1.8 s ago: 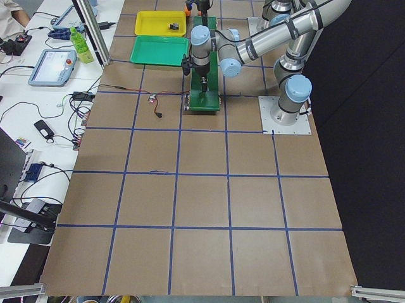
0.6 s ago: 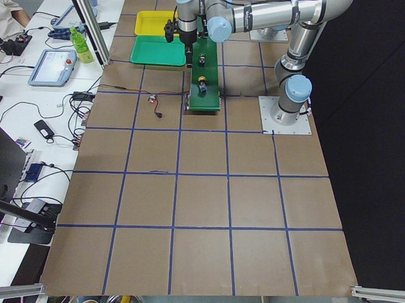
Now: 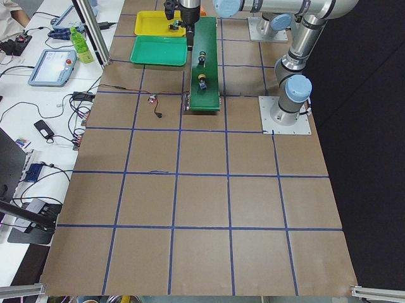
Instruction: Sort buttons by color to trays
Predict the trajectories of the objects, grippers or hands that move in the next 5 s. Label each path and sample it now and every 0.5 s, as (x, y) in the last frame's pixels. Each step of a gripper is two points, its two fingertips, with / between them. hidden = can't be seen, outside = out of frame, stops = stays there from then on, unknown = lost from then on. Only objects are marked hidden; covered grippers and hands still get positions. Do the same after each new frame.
yellow push button: (202, 81) (202, 80) (202, 78) (202, 76) (202, 74) (202, 72) (202, 70) (202, 68) (202, 66) (202, 64) (202, 62)
green push button: (202, 58) (202, 56) (202, 55) (202, 53) (202, 51) (202, 50) (202, 48) (202, 47) (202, 45) stops
green push button: (178, 24) (173, 40) (171, 48) stops
robot's right gripper: (185, 28)/(185, 25) (174, 40)/(174, 37) (174, 39)/(174, 31) (179, 23)/(183, 15) (190, 10)/(198, 3) (194, 16)/(205, 10) (192, 26)/(204, 22) (196, 34)/(208, 30) (198, 40)/(210, 35) (198, 43)/(210, 38) (199, 44)/(210, 39)

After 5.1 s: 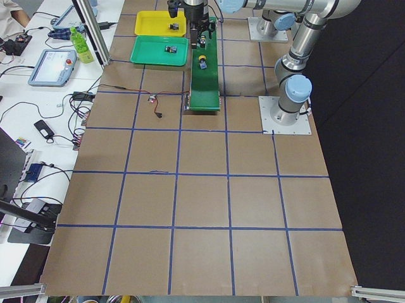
yellow push button: (202, 62) (202, 60) (202, 58) (202, 56) (202, 54) (202, 53) (202, 51) (202, 50) (203, 48) (203, 46) (204, 44)
green push button: (202, 42) (195, 36) (188, 29) (182, 33) (177, 39) (177, 40) stops
robot's right gripper: (199, 44)/(210, 40) (200, 42)/(205, 41) (188, 34)/(192, 32) (178, 35)/(181, 33) (176, 41)/(178, 39) (176, 37)/(182, 31) (188, 28)/(195, 21) (192, 32)/(203, 26) (194, 39)/(205, 33) (195, 44)/(206, 38) (196, 47)/(208, 40)

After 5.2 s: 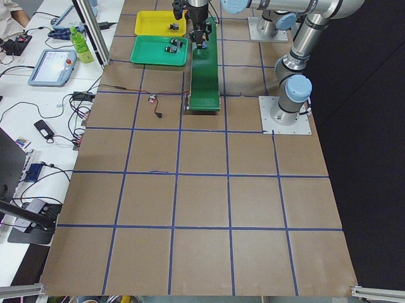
yellow push button: (204, 44) (193, 33) (182, 23) (179, 25) (175, 27) (173, 29) stops
robot's right gripper: (197, 47)/(207, 41) (197, 42)/(200, 40) (180, 26)/(184, 24) (176, 27)/(177, 24) (174, 29)/(174, 26) (175, 30)/(174, 24) (181, 16)/(180, 7) outside outside stops

